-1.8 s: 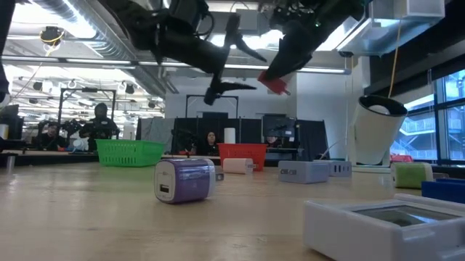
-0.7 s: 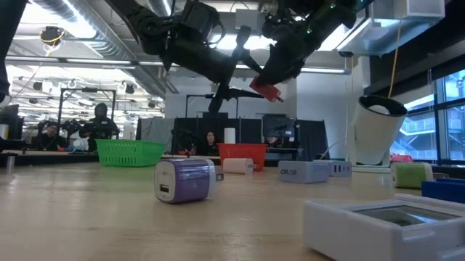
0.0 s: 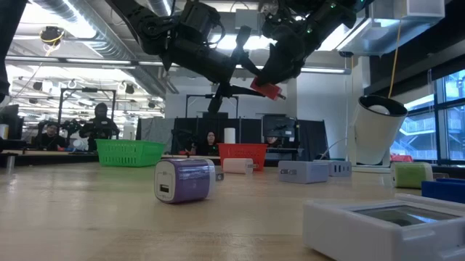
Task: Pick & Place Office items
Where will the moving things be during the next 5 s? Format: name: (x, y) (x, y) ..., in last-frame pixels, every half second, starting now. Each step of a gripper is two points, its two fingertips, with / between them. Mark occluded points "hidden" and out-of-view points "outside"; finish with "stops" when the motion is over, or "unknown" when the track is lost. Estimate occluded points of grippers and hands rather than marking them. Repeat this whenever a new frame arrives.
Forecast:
red charger: (267, 88) (264, 90) (261, 77) (248, 40) (217, 54) (166, 106) (139, 130) (131, 134) (126, 139) hidden hidden
robot's left gripper: (266, 94)/(271, 83) (263, 96)/(268, 85) (262, 87)/(266, 76) (253, 47)/(255, 36) (228, 48)/(231, 38) (158, 111)/(165, 107) (137, 133)/(146, 130) (130, 130)/(138, 130) (128, 140)/(136, 140) (127, 137)/(140, 139) (155, 99)/(166, 94)
robot's right gripper: (257, 84)/(260, 88) (276, 81)/(278, 89) (316, 62)/(316, 66) (321, 36)/(328, 44) (308, 67)/(319, 78) (313, 111)/(330, 119) (302, 113)/(319, 123) (302, 113)/(319, 123) (302, 113)/(319, 123) (302, 113)/(319, 123) (311, 116)/(329, 131)

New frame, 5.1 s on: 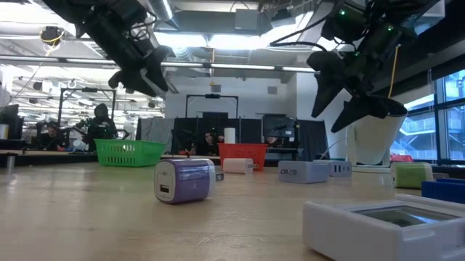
gray multi-port charger: (333, 168) (330, 162) (330, 163) (315, 146) (272, 63) hidden hidden hidden hidden hidden hidden
robot's left gripper: (156, 96)/(167, 91) (156, 95)/(168, 90) (157, 96)/(168, 90) (158, 95)/(169, 90) (160, 95)/(170, 89) (189, 65)/(194, 56) outside outside outside outside outside
robot's right gripper: (313, 118)/(332, 132) (322, 163)/(343, 166) (326, 174)/(344, 174) (321, 164)/(330, 165) (251, 56)/(257, 62) (237, 18)/(241, 25) outside/(234, 5) outside outside outside/(229, 0) outside/(230, 3)

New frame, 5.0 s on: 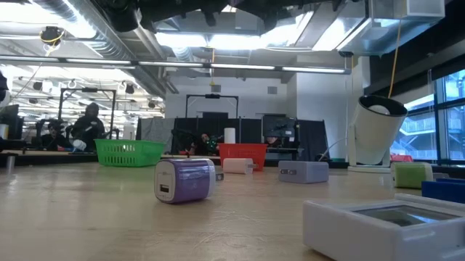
gray multi-port charger: hidden (237, 2) (233, 14) (205, 77) (165, 109) (139, 126) (133, 133) (129, 136) (128, 139) stops
robot's left gripper: outside outside outside (219, 89)/(224, 82) (166, 114)/(174, 113) (144, 135)/(152, 134) (137, 140)/(145, 140) (127, 149)/(136, 149) (133, 146)/(144, 145) (161, 111)/(171, 107) (164, 92)/(174, 86)
robot's right gripper: outside/(230, 3) outside/(230, 8) (237, 21)/(241, 40) (246, 38)/(251, 55) (247, 42)/(253, 57) (247, 41)/(252, 57) (247, 41)/(252, 57) (247, 41)/(252, 57) (247, 41)/(252, 57) (246, 54)/(256, 70) (239, 117)/(247, 123)

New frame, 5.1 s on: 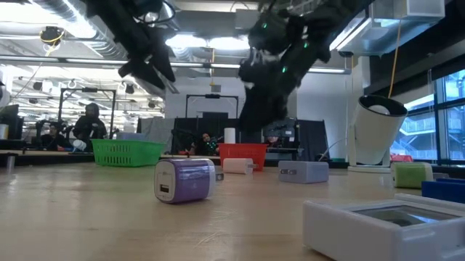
pale pink charger: (238, 166) (238, 166) (238, 165) (240, 147) (248, 28) (252, 35) (246, 48) (243, 50) (242, 52) stops
robot's left gripper: (165, 88)/(174, 82) (164, 85)/(174, 78) (164, 85)/(174, 79) (164, 85)/(173, 79) (167, 83)/(176, 76) (205, 46)/(211, 32) (229, 54)/(237, 34) (239, 61)/(247, 42) (242, 55)/(246, 44) (244, 54)/(247, 44) (241, 57)/(245, 47)
robot's right gripper: (237, 130)/(245, 135) (231, 158)/(241, 158) (231, 172)/(240, 171) (227, 145)/(236, 149) (240, 29)/(248, 35) (243, 37)/(251, 38) (237, 55)/(244, 52) (234, 52)/(242, 50) (234, 53)/(242, 51) (234, 54)/(243, 53) (235, 61)/(247, 62)

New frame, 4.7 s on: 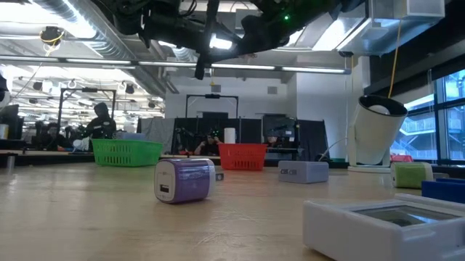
gray multi-port charger: (131, 141) (131, 141) (131, 141) (129, 141) (122, 140) stops
pale pink charger: (242, 54) (241, 55) (214, 78) (154, 119) (125, 135) hidden hidden hidden hidden hidden hidden
gray wall charger with prongs: (304, 172) (304, 172) (304, 172) (304, 172) (304, 172) (304, 172) (304, 172) (304, 172) (301, 171) (296, 162) (286, 114)
green plastic basket: (126, 153) (126, 153) (126, 153) (124, 153) (117, 152) stops
robot's left gripper: (243, 54)/(247, 44) (240, 58)/(244, 48) (222, 82)/(227, 74) (143, 122)/(151, 122) (126, 136)/(133, 137) (129, 134)/(140, 135) (152, 111)/(162, 109) (171, 95)/(180, 89) (184, 86)/(193, 77) (189, 79)/(200, 67) (189, 77)/(200, 65)
robot's right gripper: (233, 55)/(243, 54) (241, 73)/(255, 75) (248, 82)/(262, 83) (251, 85)/(265, 86) (253, 87)/(267, 88) (251, 86)/(266, 89) (272, 97)/(281, 110) (307, 97)/(286, 109) (323, 160)/(284, 158) (311, 180)/(283, 175) (307, 152)/(289, 150)

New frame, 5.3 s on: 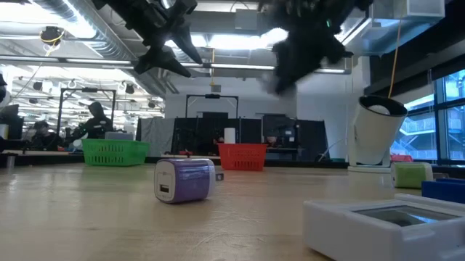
gray wall charger with prongs: (280, 85) (260, 13) (266, 15) (254, 53) (241, 70) (237, 76) (237, 78) (237, 78) (235, 80) (230, 83) (173, 101)
robot's left gripper: (190, 76)/(201, 65) (201, 60)/(211, 49) (210, 43)/(219, 33) (219, 52)/(230, 32) (227, 77)/(238, 57) (236, 89)/(247, 67) (236, 89)/(244, 72) (239, 83)/(244, 73) (238, 85)/(243, 75) (233, 88)/(238, 79) (171, 111)/(179, 108)
robot's right gripper: (276, 89)/(270, 88) outside (243, 1)/(250, 11) (243, 60)/(253, 59) (232, 72)/(241, 73) (231, 79)/(239, 78) (233, 82)/(241, 80) (234, 83)/(241, 81) (233, 84)/(244, 82) (273, 114)/(281, 112) (283, 119)/(293, 116)

